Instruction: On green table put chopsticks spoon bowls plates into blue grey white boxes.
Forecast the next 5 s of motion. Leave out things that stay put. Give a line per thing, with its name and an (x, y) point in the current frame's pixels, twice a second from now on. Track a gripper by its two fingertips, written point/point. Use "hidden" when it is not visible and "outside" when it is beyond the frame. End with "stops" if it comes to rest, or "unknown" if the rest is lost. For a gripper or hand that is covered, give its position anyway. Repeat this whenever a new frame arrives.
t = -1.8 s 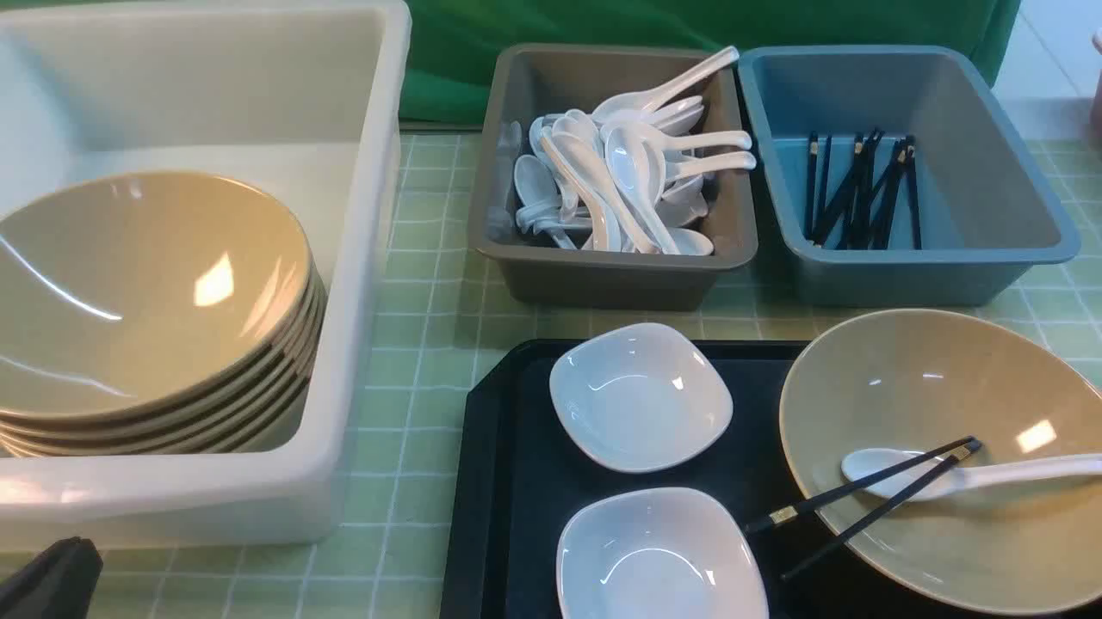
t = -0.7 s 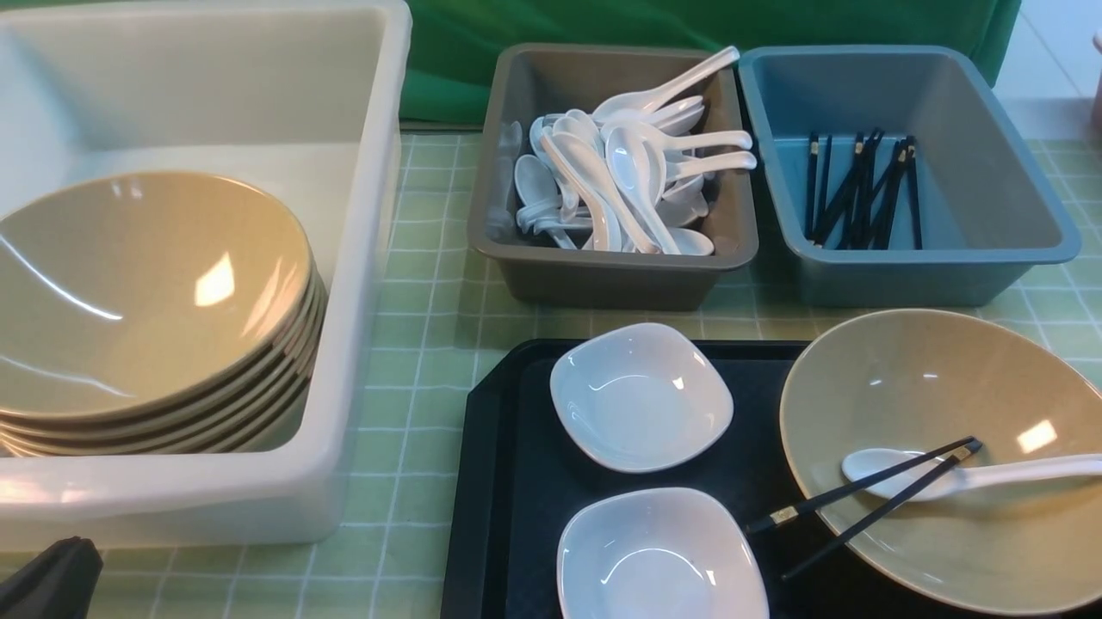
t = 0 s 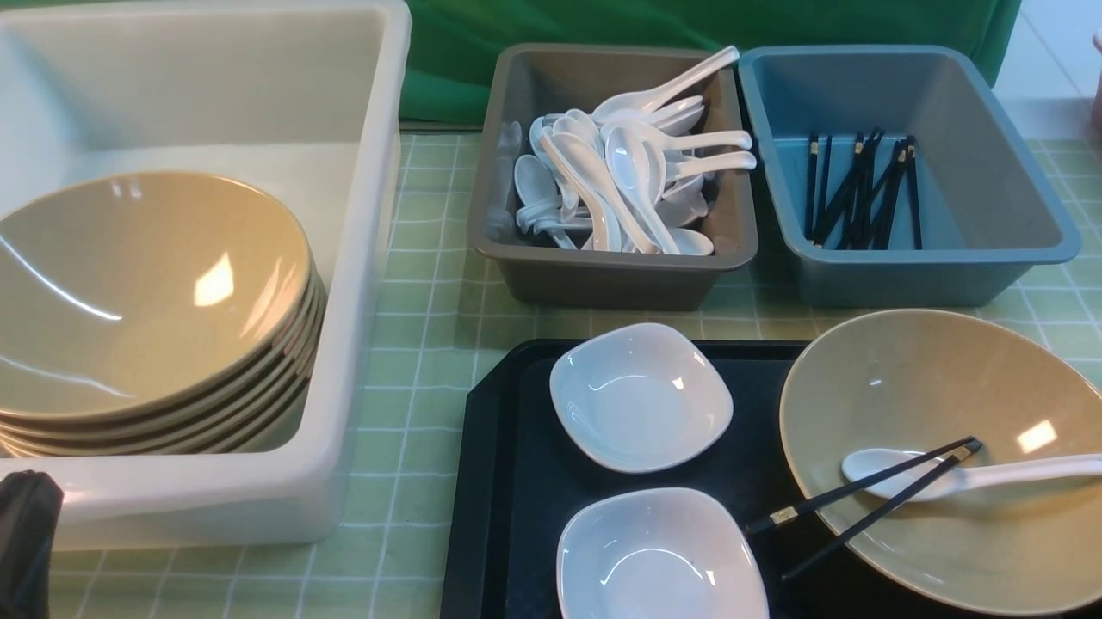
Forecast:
black chopstick: (859, 485) (859, 485) (859, 485) (859, 485) (859, 485) (872, 490) (863, 451) (863, 322) (907, 107) (880, 173) (904, 188)
black chopstick: (882, 511) (882, 511) (882, 511) (882, 511) (882, 511) (885, 504) (874, 457) (871, 325) (907, 107) (860, 178) (854, 193)
white soup spoon: (964, 471) (964, 471) (964, 471) (964, 471) (964, 471) (965, 477) (966, 493) stops
robot's left gripper: (43, 484)/(43, 484) outside outside (211, 349)/(211, 349) (317, 436)/(317, 436) (318, 437)/(318, 437) (318, 437)/(318, 437) (314, 418)/(314, 418) (365, 405)/(365, 405) (391, 391)/(391, 391) (394, 396)/(394, 396)
robot's right gripper: outside outside outside (1039, 472)/(1055, 439) (918, 490)/(909, 416) (879, 494)/(867, 430) (868, 459)/(867, 451) (859, 307)/(859, 300) (879, 66)/(884, 61) (856, 149)/(872, 149) (909, 94)/(974, 60)

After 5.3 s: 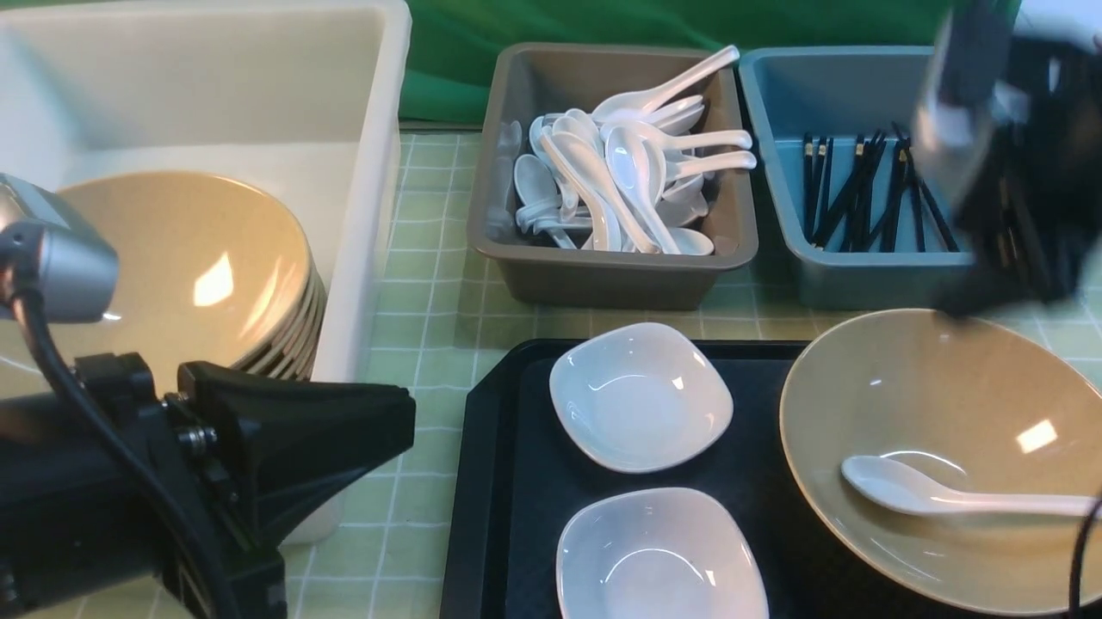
white soup spoon: (964, 497) (964, 497) (881, 370) (741, 158) (628, 87) (588, 173) stops
large tan bowl: (957, 461) (957, 461) (957, 461) (957, 461) (957, 461) (957, 461) (957, 461) (957, 461) (947, 439) (930, 403) (913, 367)
robot's left gripper: (401, 419)/(401, 419) (409, 449)/(409, 449) (409, 450)/(409, 450) (395, 401)/(395, 401) (331, 267)/(331, 267) (360, 334)/(360, 334) (425, 429)/(425, 429) (521, 403)/(522, 403) (746, 397)/(795, 412) (809, 422)/(828, 425) (781, 350)/(784, 350)
robot's right gripper: (939, 284)/(961, 217) (994, 512)/(999, 437) (989, 474)/(989, 460) (815, 167)/(823, 157) (611, 55)/(622, 50) (612, 133)/(653, 117) outside (1065, 317)/(1069, 307) outside outside outside

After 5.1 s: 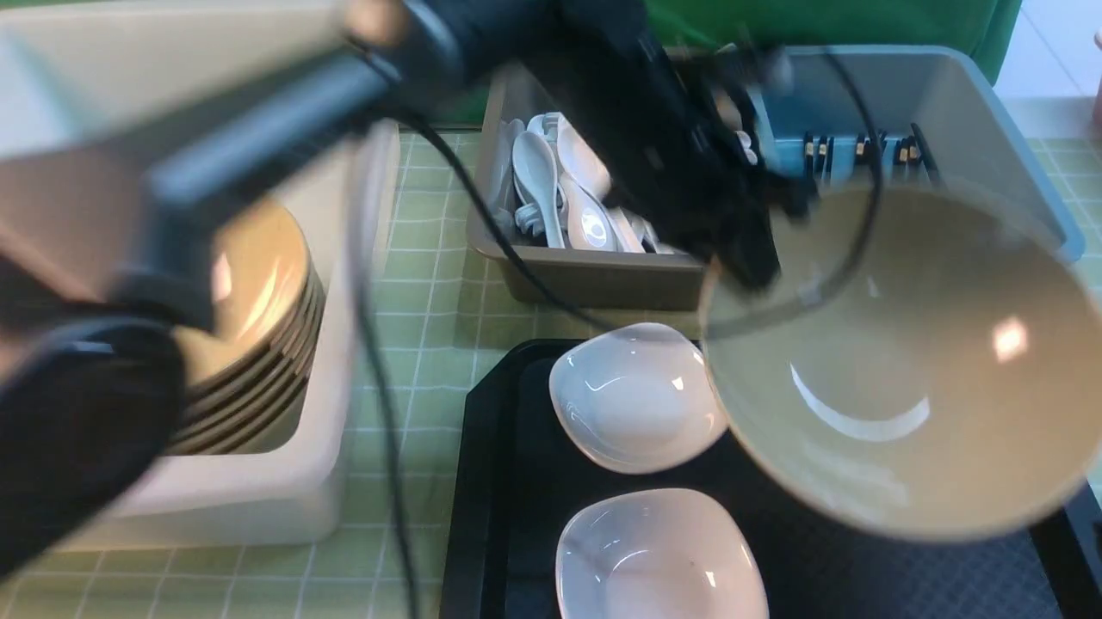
large tan bowl: (909, 359) (503, 151) (114, 83) (117, 256) (113, 280) stops
small white dish: (641, 397) (641, 397) (641, 397) (641, 397) (641, 397) (641, 397) (641, 397) (641, 397) (646, 372) (523, 267) (327, 163)
robot's left gripper: (768, 286)/(771, 287) (340, 87)/(342, 87) outside outside outside (132, 247)/(244, 213) (554, 417)/(628, 398) (563, 444)/(624, 424) (581, 394)/(583, 394) (522, 241)/(525, 241) outside
robot's right gripper: outside (1009, 338)/(1016, 314) (697, 237)/(702, 210) (591, 292)/(597, 265) (643, 264)/(650, 230) (847, 302)/(857, 261) (885, 321)/(895, 273) (890, 343)/(900, 290) (900, 375)/(907, 318) (872, 252)/(889, 198) (708, 165)/(712, 154)

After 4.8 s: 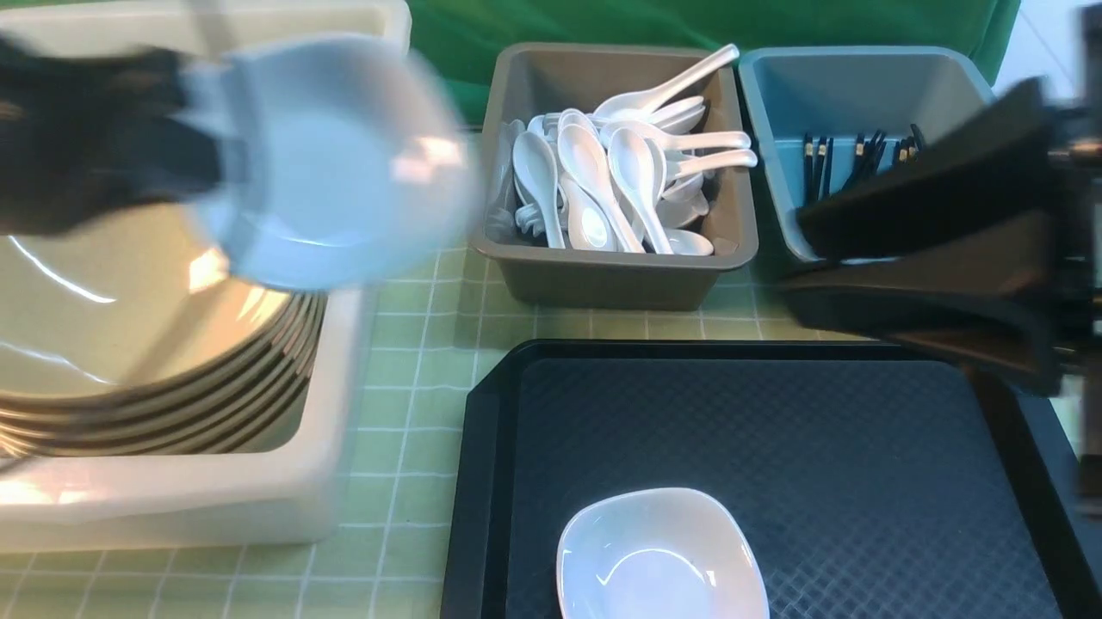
small white dish: (661, 571) (661, 571) (661, 571) (661, 571) (661, 571) (661, 571) (661, 571) (670, 573) (620, 335) (124, 89) hidden
robot's left gripper: (217, 168)/(220, 167) outside outside outside outside (87, 188)/(195, 157) (538, 552)/(617, 558) (573, 569)/(619, 577) (575, 372)/(577, 373) outside outside
robot's right gripper: (796, 207)/(811, 156) (627, 153)/(629, 149) (624, 189)/(625, 184) (630, 219)/(631, 213) (660, 242)/(661, 233) (958, 241)/(961, 231) (1056, 344)/(1060, 334) (1065, 346)/(1068, 335) (1060, 337)/(1064, 326) (745, 253)/(747, 243) (636, 68)/(641, 58)

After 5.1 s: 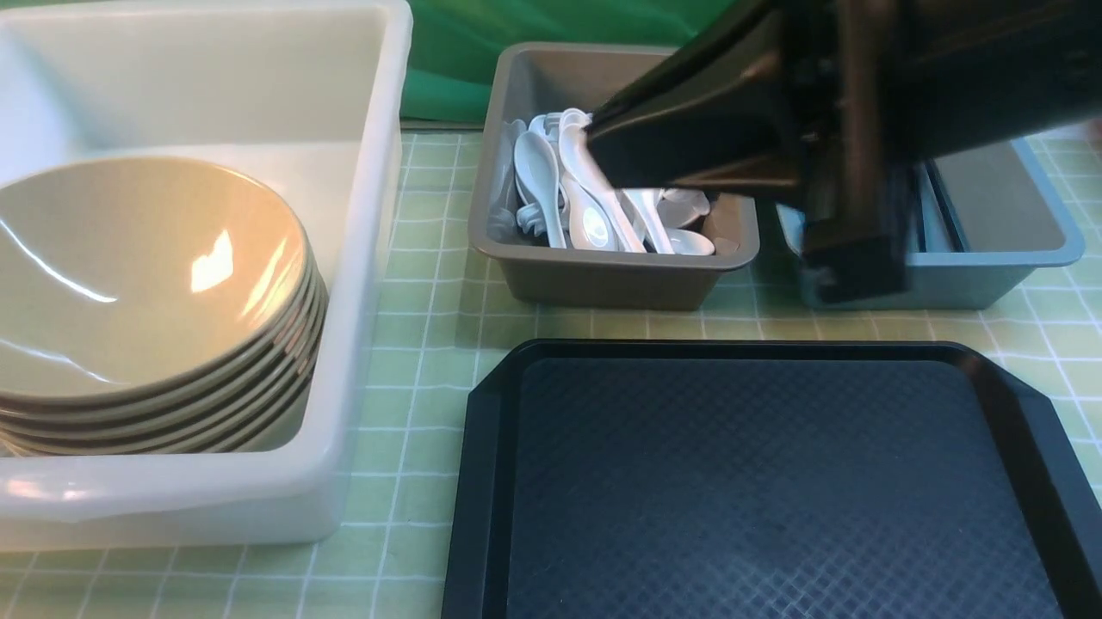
robot's left gripper: outside outside outside outside (191, 12)/(197, 12) (11, 463)/(11, 463) outside outside (85, 565)/(85, 565) stops
robot's right gripper: (607, 78)/(612, 68) (588, 87)/(594, 73) (587, 79)/(595, 61) (836, 39)/(850, 25) outside outside outside outside stops

